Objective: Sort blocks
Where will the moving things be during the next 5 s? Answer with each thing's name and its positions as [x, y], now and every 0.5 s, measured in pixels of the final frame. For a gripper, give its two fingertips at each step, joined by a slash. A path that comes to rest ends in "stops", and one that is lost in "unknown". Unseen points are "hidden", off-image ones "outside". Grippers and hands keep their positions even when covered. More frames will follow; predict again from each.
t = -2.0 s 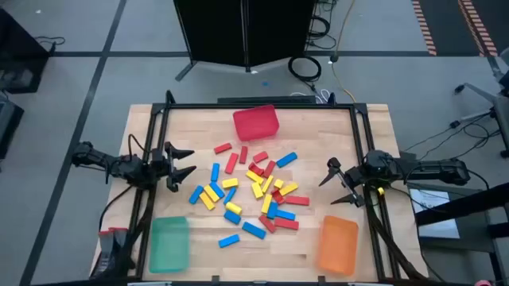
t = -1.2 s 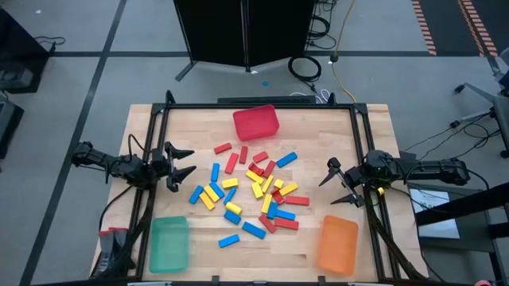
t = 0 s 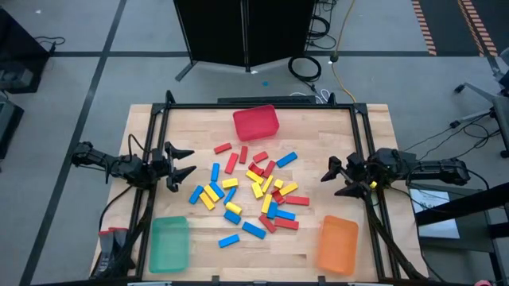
robot's left gripper: [195, 153]/[196, 167] [194, 152]/[196, 167] [172, 143]/[164, 158] [131, 131]/[115, 148] [172, 131]/[165, 140] [186, 127]/[192, 141] [193, 158]/[200, 172] [205, 178]/[210, 193] [223, 192]/[224, 209] [217, 196]/[219, 213] [207, 199]/[209, 216]
robot's right gripper: [333, 194]/[320, 181] [324, 161]/[316, 159] [363, 130]/[349, 116] [314, 136]/[310, 116] [294, 144]/[293, 128] [301, 156]/[307, 138] [294, 180]/[294, 161] [307, 190]/[311, 172] [291, 205]/[292, 187] [278, 210]/[278, 192] [268, 217]/[268, 201]

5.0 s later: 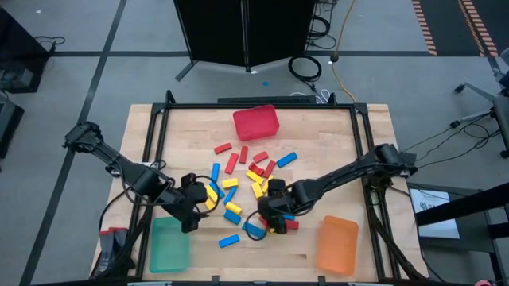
blue block: hidden hidden [272, 210] [272, 210] [272, 210] hidden hidden hidden hidden [237, 189] [236, 176]
robot's left gripper: [207, 199]/[209, 216] [207, 198]/[208, 215] [208, 192]/[211, 209] [209, 191]/[211, 209] [208, 191]/[211, 209] [208, 191]/[210, 208] [208, 189]/[211, 207] [208, 189]/[211, 207] [210, 185]/[214, 203] [211, 174]/[216, 189] [211, 171]/[211, 173]
robot's right gripper: [268, 217]/[268, 201] [273, 219]/[276, 204] [267, 217]/[273, 203] [263, 221]/[270, 205] [264, 216]/[273, 200] [267, 224]/[275, 208] [265, 219]/[273, 206] [265, 218]/[273, 207] [254, 210]/[260, 197] [242, 189]/[248, 173] [236, 184]/[240, 166]

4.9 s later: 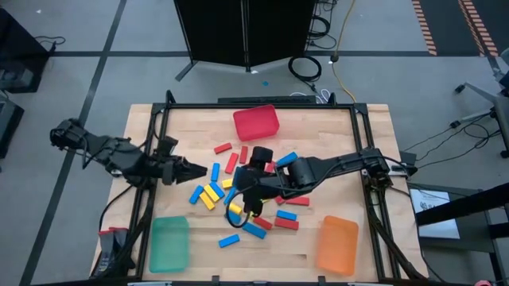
blue block: [236, 177] [235, 172] [232, 167] [232, 165] [232, 163] [232, 163] hidden hidden [229, 160] [195, 181] [173, 224]
robot's left gripper: [209, 170]/[208, 172] [223, 164]/[225, 167] [232, 168]/[234, 172] [235, 162]/[239, 167] [237, 160]/[241, 165] [237, 161]/[240, 165] [237, 161]/[239, 163] [237, 162]/[239, 164] [233, 157]/[235, 160] [196, 172]/[199, 178] [176, 227]/[178, 234]
robot's right gripper: [238, 185]/[242, 167] [233, 181]/[237, 163] [232, 177]/[236, 158] [231, 172]/[235, 154] [232, 174]/[236, 156] [231, 172]/[235, 154] [231, 170]/[235, 152] [228, 176]/[233, 153] [258, 178]/[265, 155] [287, 207]/[293, 185] [303, 217]/[310, 196]

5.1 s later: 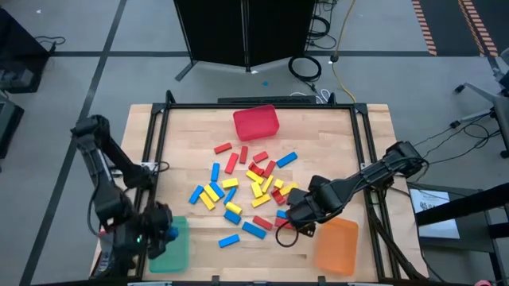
blue block: [286, 160] [286, 160] [286, 160] hidden [286, 160] [285, 157] [275, 146] [266, 134] [252, 133] [251, 147] [250, 148]
robot's left gripper: [173, 232]/[175, 240] [162, 230]/[164, 245] [171, 222]/[175, 240] [185, 202]/[191, 219] [190, 194]/[198, 208] [192, 188]/[202, 202] [194, 183]/[204, 196] [207, 157]/[219, 169] [226, 140]/[236, 156] [239, 141]/[242, 159] [251, 146]/[252, 164]
robot's right gripper: [303, 217]/[310, 196] [298, 218]/[305, 197] [281, 216]/[288, 196] [288, 171]/[291, 153] [285, 167]/[283, 149] [289, 168]/[286, 159] [283, 159]/[283, 155] [262, 134]/[263, 129] [249, 134]/[249, 128] [249, 145]/[248, 139] [248, 146]/[247, 140]

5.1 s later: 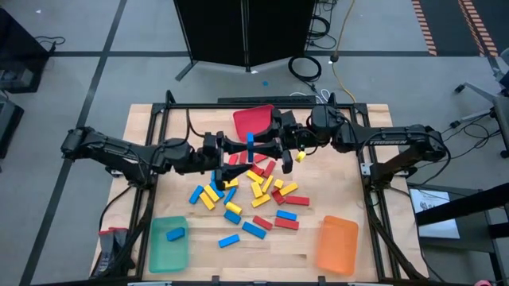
blue block: [250, 148] [247, 150] [247, 148] [247, 146] [220, 181] [186, 226] [175, 241] [171, 246] stops
robot's left gripper: [251, 147]/[252, 164] [251, 146]/[253, 161] [252, 152]/[252, 159] [252, 151]/[252, 158] [231, 176]/[232, 182] [181, 234]/[182, 241] [158, 246]/[161, 253] [152, 243]/[157, 260] [154, 242]/[159, 258] [158, 240]/[163, 257] [159, 240]/[164, 256]
robot's right gripper: [248, 146]/[247, 140] [244, 150]/[244, 145] [245, 149]/[244, 143] [249, 153]/[247, 138] [274, 157]/[272, 138] [292, 150]/[291, 131] [280, 156]/[281, 139] [281, 185]/[284, 169] [286, 220]/[286, 202] [280, 219]/[283, 202] [283, 212]/[285, 197]

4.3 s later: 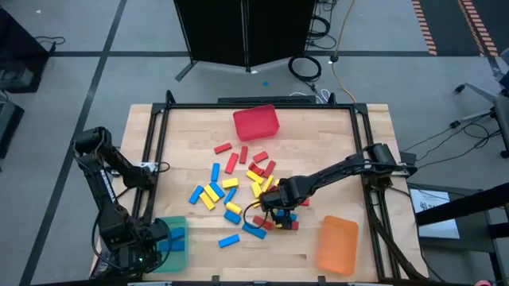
blue block: [286, 214] [287, 212] [287, 210] [287, 208] [271, 197] [245, 176] [235, 169] [235, 169] [234, 166] stops
robot's left gripper: [155, 241]/[160, 258] [158, 240]/[163, 256] [160, 239]/[166, 255] [161, 239]/[166, 255] [179, 227]/[185, 241] [197, 169]/[206, 180] [228, 176]/[227, 196] [238, 162]/[236, 181] [243, 164]/[240, 182] [246, 159]/[244, 175] [246, 164]/[245, 170]
robot's right gripper: [280, 219]/[282, 201] [281, 216]/[282, 201] [280, 212]/[282, 198] [281, 208]/[281, 204] [259, 193]/[260, 189] [232, 168]/[233, 163] [231, 166]/[231, 161] [232, 170]/[232, 164] [231, 163]/[231, 157] stops

